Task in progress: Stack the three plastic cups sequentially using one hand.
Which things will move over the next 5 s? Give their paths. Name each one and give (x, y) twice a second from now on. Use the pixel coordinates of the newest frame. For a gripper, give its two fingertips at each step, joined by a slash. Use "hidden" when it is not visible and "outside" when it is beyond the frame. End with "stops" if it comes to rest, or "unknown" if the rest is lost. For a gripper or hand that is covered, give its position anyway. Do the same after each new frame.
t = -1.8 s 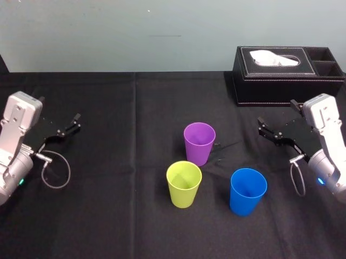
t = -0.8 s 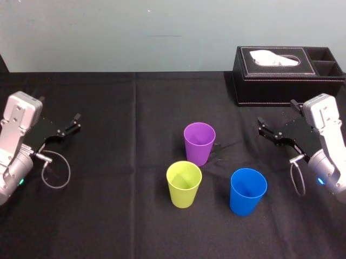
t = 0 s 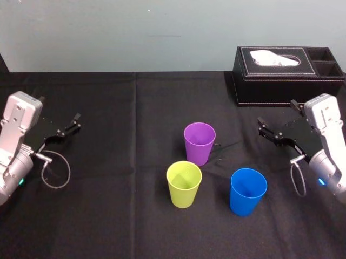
robot's right gripper: (260, 119)/(290, 103) (273, 121)/(303, 107) (274, 135)/(298, 118) (276, 158)/(294, 136) (267, 195)/(281, 166) (258, 212)/(271, 183) (252, 213)/(266, 184) (247, 208)/(261, 180) (240, 204)/(253, 176) (233, 203)/(246, 175) (234, 200)/(245, 177)

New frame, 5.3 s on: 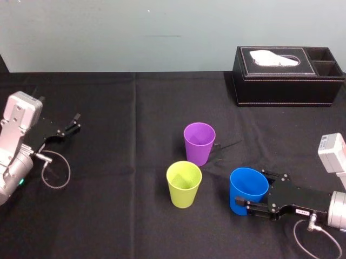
blue plastic cup: (248, 190) (251, 177) (253, 164) (249, 140) (232, 125) (217, 118) (207, 117) (201, 119) (200, 121) (200, 132) (200, 139)
robot's right gripper: (235, 198)/(245, 178) (235, 198)/(245, 178) (238, 178)/(250, 158) (234, 146)/(248, 128) (218, 131)/(232, 113) (204, 125)/(216, 106) (193, 123)/(205, 105) (189, 126)/(201, 107) (188, 128)/(200, 110) (187, 131)/(203, 106) (187, 131)/(203, 106)

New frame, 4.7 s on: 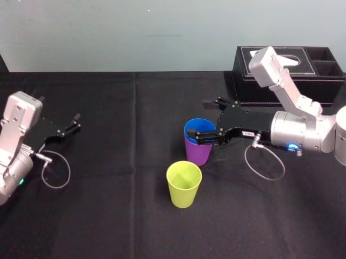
robot's right gripper: (187, 131)/(203, 106) (187, 131)/(203, 106) (198, 144)/(212, 116) (210, 173)/(222, 143) (204, 200)/(212, 168) (198, 207)/(205, 174) (193, 206)/(199, 174) (187, 202)/(193, 170) (180, 198)/(186, 166) (178, 198)/(183, 166) (178, 193)/(182, 170)

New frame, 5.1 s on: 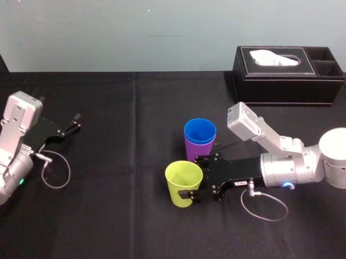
lime green plastic cup: (184, 183) (184, 180) (190, 151) (199, 119) (202, 112) (203, 112) (203, 114) (202, 118) (201, 125) (200, 134) (200, 135)
robot's right gripper: (178, 193)/(182, 170) (179, 191)/(183, 168) (183, 161)/(191, 137) (191, 130)/(200, 107) (194, 120)/(205, 99) (195, 120)/(206, 100) (195, 121)/(205, 101) (194, 126)/(205, 108) (194, 127)/(205, 108) (193, 130)/(207, 105) (193, 130)/(207, 104)

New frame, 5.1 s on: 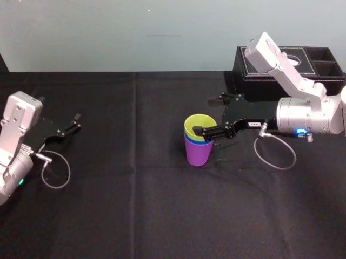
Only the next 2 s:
robot's right gripper: (193, 130)/(207, 104) (212, 112)/(230, 87) (241, 105)/(263, 86) (255, 118)/(278, 101) (256, 121)/(279, 105)

